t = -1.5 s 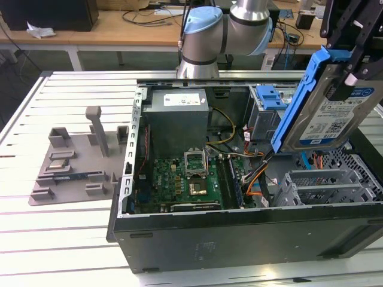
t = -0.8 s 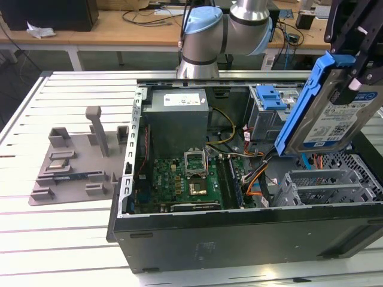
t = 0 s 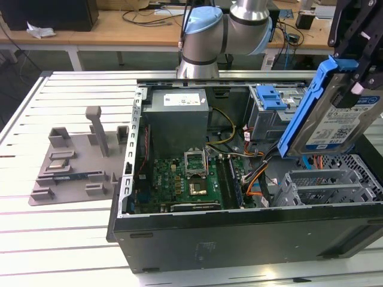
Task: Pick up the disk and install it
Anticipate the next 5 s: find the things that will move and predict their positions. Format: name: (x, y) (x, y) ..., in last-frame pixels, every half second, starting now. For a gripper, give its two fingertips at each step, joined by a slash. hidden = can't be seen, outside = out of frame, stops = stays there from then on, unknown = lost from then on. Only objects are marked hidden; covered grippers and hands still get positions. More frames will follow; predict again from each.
hard drive in blue caddy: (337, 110) (341, 119) (345, 127) (348, 136) (348, 142) (346, 146) (344, 150) (340, 154) (335, 159) (332, 164) (328, 170)
black two-finger gripper: (345, 108)/(340, 102) (349, 117)/(344, 111) (353, 126)/(348, 120) (357, 135)/(353, 129) (358, 141)/(353, 135) (355, 145)/(351, 139) (353, 149)/(348, 143) (349, 154)/(344, 148) (344, 160)/(340, 154) (339, 166)/(335, 159) (336, 170)/(331, 163)

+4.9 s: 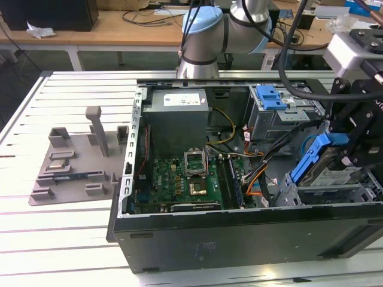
hard drive in blue caddy: (329, 169) (324, 176) (319, 183) (314, 190) (313, 192) stops
black two-finger gripper: (336, 170)/(332, 163) (335, 169)/(329, 160) (334, 169)/(327, 156) (333, 168)/(324, 153) (333, 167)/(326, 155) (333, 167)/(329, 159) (334, 167)/(332, 163) (337, 171)/(335, 167) (336, 175)/(334, 170) (335, 178)/(332, 173) (335, 178)/(332, 173)

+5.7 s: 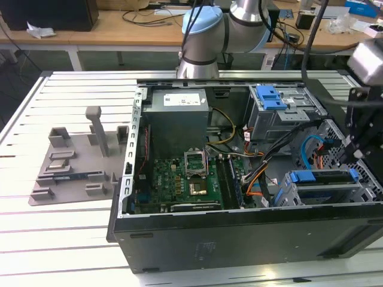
black two-finger gripper: (347, 163)/(344, 159) (352, 157)/(347, 153) (356, 154)/(348, 147) (358, 155)/(347, 143) (352, 149)/(343, 136) (345, 143)/(337, 132) (339, 145)/(331, 136) (338, 149)/(328, 141) (339, 152)/(326, 146) stops

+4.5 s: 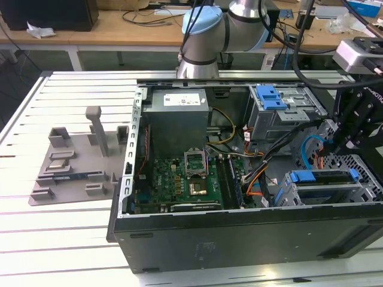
black power connector with colored wires: (323, 153) (322, 153) (326, 154) (336, 159) (337, 165) (337, 169) stops
black two-finger gripper: (338, 154)/(326, 149) (336, 153)/(327, 149) (337, 154)/(330, 151) (340, 159)/(335, 156) (341, 166)/(335, 163) (341, 170)/(336, 167) (341, 171)/(336, 168) (340, 171)/(334, 168) (339, 172)/(333, 169) (339, 172)/(332, 168) (341, 171)/(333, 165)

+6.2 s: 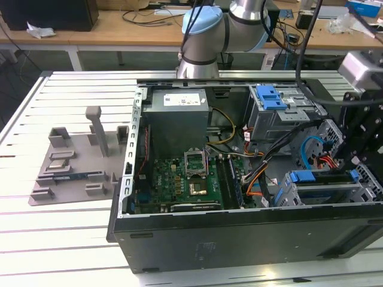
blue SATA data cable: (311, 149) (311, 149) (311, 149) (311, 149) (311, 149) (311, 149) (311, 149) (311, 149) (312, 155) (312, 157) (312, 158)
black two-finger gripper: (345, 169)/(335, 158) (343, 163)/(334, 152) (342, 157)/(333, 146) (340, 151)/(331, 140) (337, 147)/(329, 136) (334, 150)/(326, 139) (332, 150)/(325, 143) (330, 149)/(326, 146) (332, 162)/(327, 159) (332, 168)/(327, 165) (330, 170)/(326, 167)

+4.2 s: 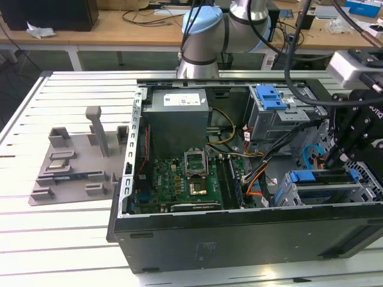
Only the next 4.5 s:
black two-finger gripper: (333, 167)/(328, 164) (331, 169)/(326, 166) (330, 171)/(326, 168) (330, 172)/(326, 169) (331, 172)/(326, 169) (331, 172)/(326, 169) (331, 172)/(326, 170) (331, 174)/(326, 171) stops

